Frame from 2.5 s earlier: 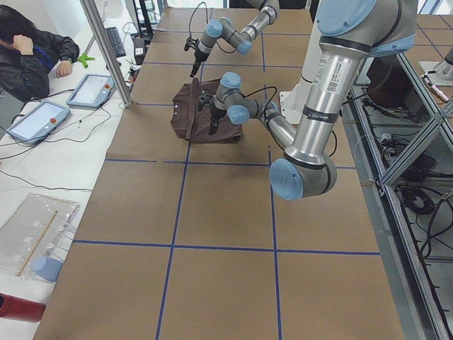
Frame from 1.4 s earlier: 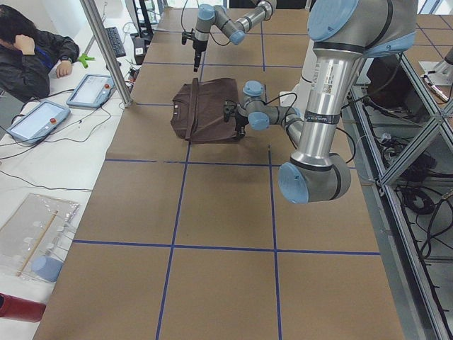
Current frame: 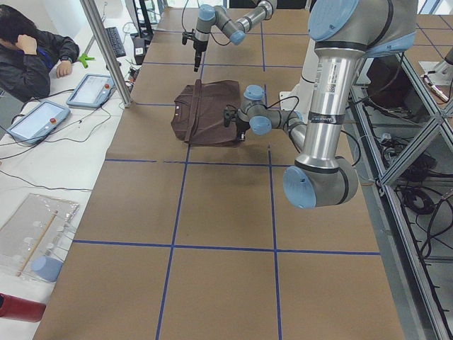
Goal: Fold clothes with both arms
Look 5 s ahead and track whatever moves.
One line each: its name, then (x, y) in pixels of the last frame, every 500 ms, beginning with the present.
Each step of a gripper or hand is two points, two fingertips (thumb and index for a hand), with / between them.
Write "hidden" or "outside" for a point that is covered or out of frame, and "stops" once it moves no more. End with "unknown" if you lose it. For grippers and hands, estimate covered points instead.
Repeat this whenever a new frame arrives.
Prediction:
dark brown T-shirt: (207, 114) (202, 121) (189, 127) (182, 131) (178, 135) stops
robot's left gripper: (236, 142)/(236, 141) (207, 151)/(207, 150) (161, 153)/(161, 152) (136, 158)/(136, 157) (149, 150)/(154, 140) (161, 150)/(169, 135) (163, 151)/(171, 136) (163, 153)/(171, 138) stops
robot's right gripper: (196, 72)/(197, 63) (196, 71)/(197, 63) (196, 71)/(197, 63) (197, 69)/(198, 61) (198, 77)/(200, 69) (193, 93)/(197, 87) (188, 105)/(192, 98) (189, 107)/(192, 101) (191, 109)/(194, 103) (192, 109)/(195, 104) (193, 107)/(193, 107)

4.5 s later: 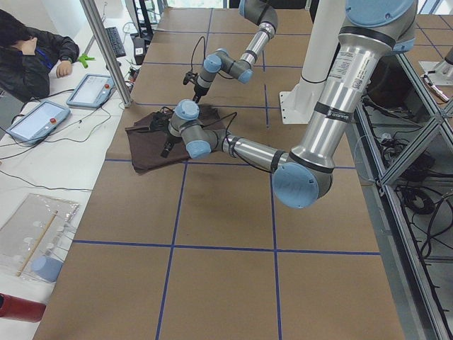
dark brown T-shirt: (173, 138) (175, 136) (179, 133) (200, 116) (218, 102) stops
robot's right gripper: (192, 109)/(195, 104) (193, 107)/(193, 107) (197, 102)/(198, 101) (223, 89)/(223, 89) (239, 80)/(239, 80) (243, 81)/(243, 77) (253, 86)/(249, 77) (259, 92)/(253, 82) (259, 92)/(256, 87) (259, 91)/(256, 87) (255, 87)/(255, 87)

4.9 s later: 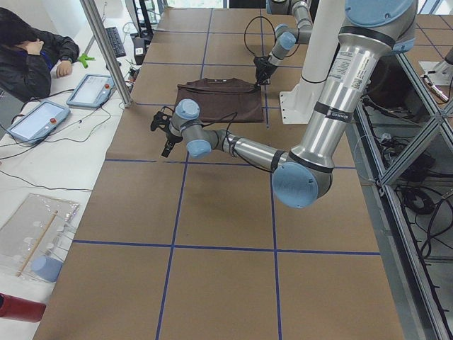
robot's left gripper: (165, 155)/(172, 140) (165, 155)/(172, 140) (165, 155)/(172, 140) (165, 155)/(172, 140) (165, 154)/(173, 139) (187, 143)/(192, 126) (228, 127)/(227, 110) (251, 121)/(248, 112) (262, 118)/(259, 112) (265, 120)/(262, 113) (266, 119)/(263, 113)
robot's right gripper: (255, 88)/(255, 87) (255, 87)/(255, 86) (255, 83)/(255, 82) (258, 81)/(258, 81) (261, 82)/(260, 76) (262, 76)/(259, 71) (252, 71)/(252, 68) (241, 70)/(244, 67) stops

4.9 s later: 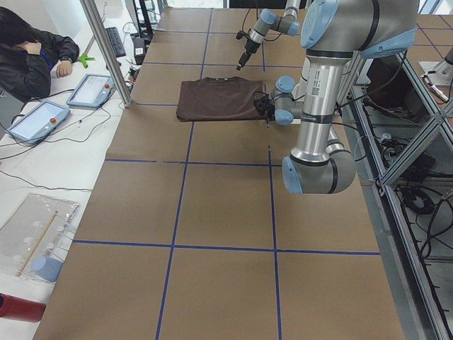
human hand on the left: (21, 47)/(23, 42) (20, 47)/(22, 42) (20, 47)/(21, 42) (20, 47)/(21, 42) (21, 47)/(23, 42) (22, 47)/(24, 42) (24, 48)/(27, 42) (26, 48)/(30, 42) (28, 49)/(33, 43) (32, 53)/(39, 46) (33, 53)/(42, 50)
robot's right gripper: (237, 70)/(241, 67) (237, 70)/(241, 67) (237, 71)/(241, 68) (238, 72)/(242, 70) (244, 78)/(248, 74) (252, 83)/(255, 78) (254, 85)/(257, 81) stops

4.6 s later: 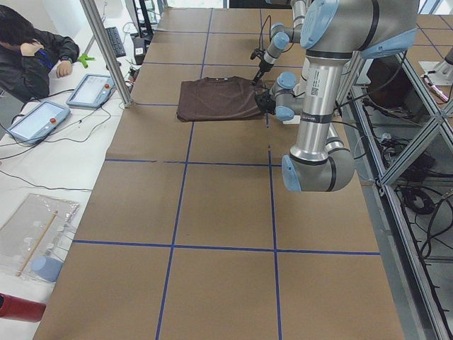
dark brown T-shirt: (222, 100) (222, 100) (223, 99) (225, 100) (228, 102) (232, 104) (234, 107) stops
human hand on the left: (33, 54)/(41, 47) (33, 52)/(42, 51) (33, 51)/(43, 54) (31, 49)/(41, 54) (24, 46)/(35, 45) (17, 43)/(28, 36) (11, 41)/(21, 31) (8, 42)/(15, 36) (5, 43)/(12, 37) stops
robot's left gripper: (265, 110)/(265, 110) (265, 110)/(265, 110) (264, 107)/(264, 107) (272, 88)/(272, 88) (277, 82)/(277, 82) (253, 90)/(253, 90) (230, 98)/(230, 98) (220, 112)/(219, 112) (217, 118)/(217, 118) (217, 118)/(217, 118) (215, 120)/(214, 113)
robot's right gripper: (253, 85)/(256, 82) (254, 84)/(255, 83) (254, 83)/(254, 82) (259, 71)/(259, 71) (268, 63)/(268, 62) (249, 67)/(250, 67) (235, 73)/(235, 73) (227, 83)/(227, 82) (224, 88)/(224, 88) (222, 87)/(222, 87) (219, 88)/(223, 82)

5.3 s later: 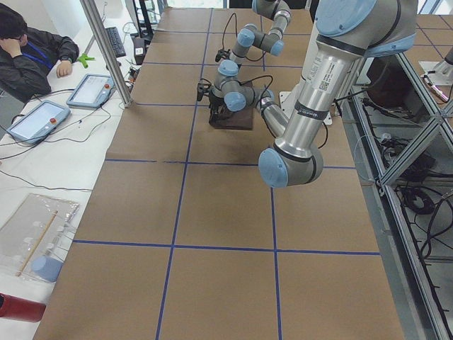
robot's left gripper: (210, 123)/(211, 109) (209, 123)/(210, 110) (209, 123)/(210, 110) (209, 124)/(210, 110) (209, 124)/(210, 111) (213, 124)/(213, 111) (227, 126)/(228, 113) (230, 127)/(230, 115) (220, 128)/(220, 116) (201, 130)/(201, 118) (187, 129)/(191, 116)
robot's right gripper: (222, 90)/(226, 82) (232, 97)/(233, 87) (233, 98)/(232, 87) (225, 96)/(225, 84) (206, 88)/(206, 76) (195, 82)/(197, 72) (195, 81)/(196, 71) (196, 81)/(196, 71) (196, 81)/(197, 71) (196, 82)/(197, 71) (202, 87)/(203, 77)

